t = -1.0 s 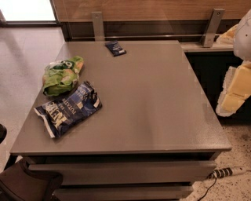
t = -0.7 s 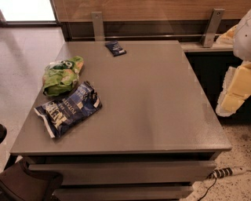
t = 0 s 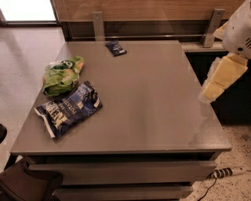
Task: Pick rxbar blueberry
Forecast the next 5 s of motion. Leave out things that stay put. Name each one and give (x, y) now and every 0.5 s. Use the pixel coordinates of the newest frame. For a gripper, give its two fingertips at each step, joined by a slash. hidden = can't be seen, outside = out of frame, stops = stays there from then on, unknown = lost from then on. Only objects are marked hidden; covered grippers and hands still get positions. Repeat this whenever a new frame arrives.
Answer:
robot gripper with yellow fingers: (205, 101)/(202, 97) (172, 94)/(169, 90) (154, 83)/(152, 78) (145, 70)/(144, 66) (144, 62)/(143, 58) (139, 56)/(138, 52) (131, 43)/(131, 39) (121, 41)/(121, 37) (112, 40)/(112, 36) (108, 43)/(108, 39) (104, 48)/(107, 42)

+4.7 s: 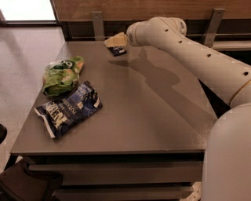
small dark blue snack bar: (116, 48) (116, 48) (116, 48) (116, 48) (116, 48) (115, 48) (114, 48) (115, 46) (118, 38) (123, 31) (129, 24)
robot gripper with yellow fingers: (106, 45)/(107, 40) (103, 50)/(107, 43) (99, 55)/(106, 45) (98, 58)/(106, 47) (101, 55)/(109, 46) (108, 53)/(112, 47) (110, 52)/(113, 47) (111, 49)/(113, 44) (114, 41)/(116, 37) (119, 35)/(121, 31) (124, 29)/(126, 25)

